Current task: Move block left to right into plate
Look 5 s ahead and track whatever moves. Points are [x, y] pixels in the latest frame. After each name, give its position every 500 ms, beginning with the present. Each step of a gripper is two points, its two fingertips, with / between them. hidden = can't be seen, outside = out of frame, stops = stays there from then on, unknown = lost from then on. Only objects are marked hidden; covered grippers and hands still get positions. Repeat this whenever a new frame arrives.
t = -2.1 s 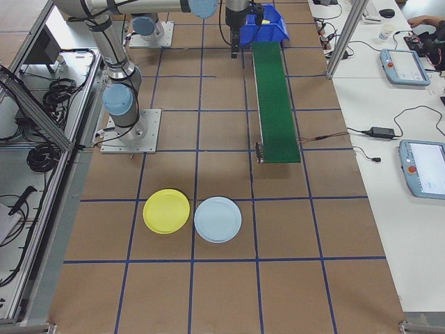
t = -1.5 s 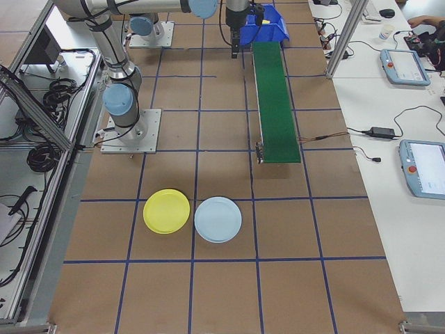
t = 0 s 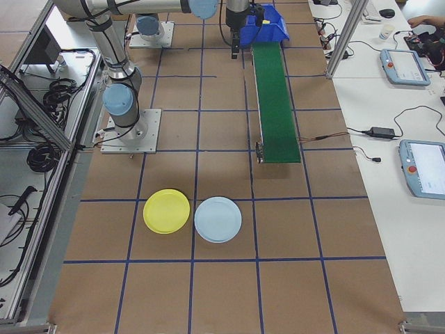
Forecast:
purple block: hidden hidden hidden hidden hidden hidden hidden hidden [268, 38] [271, 45] [271, 49]
right gripper: outside outside outside outside outside outside outside outside [268, 38]/[267, 32] [268, 30]/[267, 25] [267, 14]/[266, 9]

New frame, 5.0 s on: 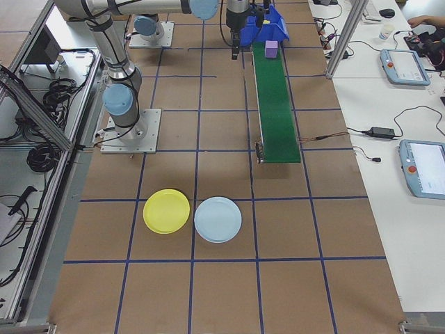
purple block: [271, 49] [272, 52] [272, 55] [273, 60] [274, 65] [274, 70] [275, 74] [276, 79] [277, 84] [277, 90] [277, 96]
yellow block: hidden hidden hidden hidden [266, 12] [266, 12] [265, 19] [264, 33] [264, 47] hidden hidden
left gripper: [234, 59]/[234, 54] [234, 59]/[234, 54] [234, 59]/[234, 54] [234, 59]/[234, 54] [234, 59]/[234, 54] [235, 59]/[235, 54] [237, 60]/[237, 55] [238, 62]/[238, 57] [240, 64]/[240, 58] [259, 89]/[258, 82] [277, 113]/[276, 104]
right gripper: [267, 14]/[266, 9] [265, 12]/[264, 8] [263, 11]/[263, 6] [263, 13]/[263, 7] [263, 14]/[263, 9] [262, 15]/[262, 9] [262, 19]/[262, 13] [264, 27]/[263, 21] [266, 35]/[265, 30] outside outside

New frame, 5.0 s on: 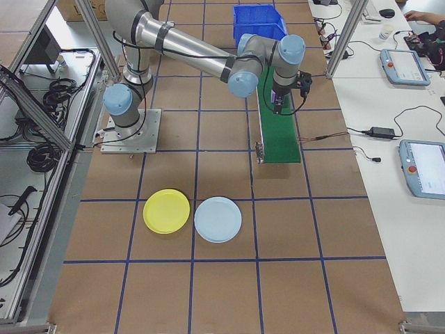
purple block: [277, 95] [278, 100] [279, 104] [280, 110] [277, 124] [273, 141] [257, 167] [237, 195] [217, 223] stops
yellow block: hidden hidden hidden hidden hidden [268, 76] [269, 80] [269, 85] [270, 90] hidden hidden
left gripper: [277, 113]/[276, 104] [280, 114]/[279, 105] [282, 116]/[282, 106] [283, 118]/[282, 109] [279, 130]/[279, 121] [273, 147]/[273, 138] [256, 173]/[256, 163] [234, 203]/[235, 191] [213, 232]/[214, 220] [236, 194]/[237, 183] [258, 157]/[259, 147]

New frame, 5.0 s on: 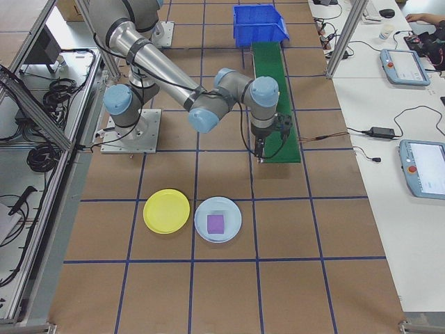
yellow block: hidden hidden hidden [273, 115] [269, 127] [254, 143] [210, 171] [181, 199] [175, 205] stops
left gripper: [257, 157]/[259, 148] [263, 146]/[265, 136] [268, 134]/[271, 125] [273, 122]/[277, 114] [271, 133]/[274, 124] [256, 150]/[258, 141] [211, 179]/[213, 169] [179, 205]/[182, 196] [183, 191]/[187, 182] [196, 167]/[199, 159] [210, 129]/[213, 122]

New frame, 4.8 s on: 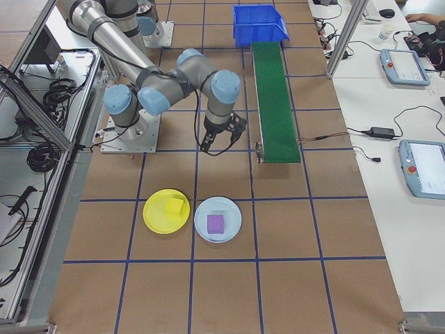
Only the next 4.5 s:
left gripper: [204, 151]/[208, 143] [221, 84]/[223, 78] [219, 55]/[220, 50] [223, 53]/[223, 49] [228, 56]/[228, 51] stops

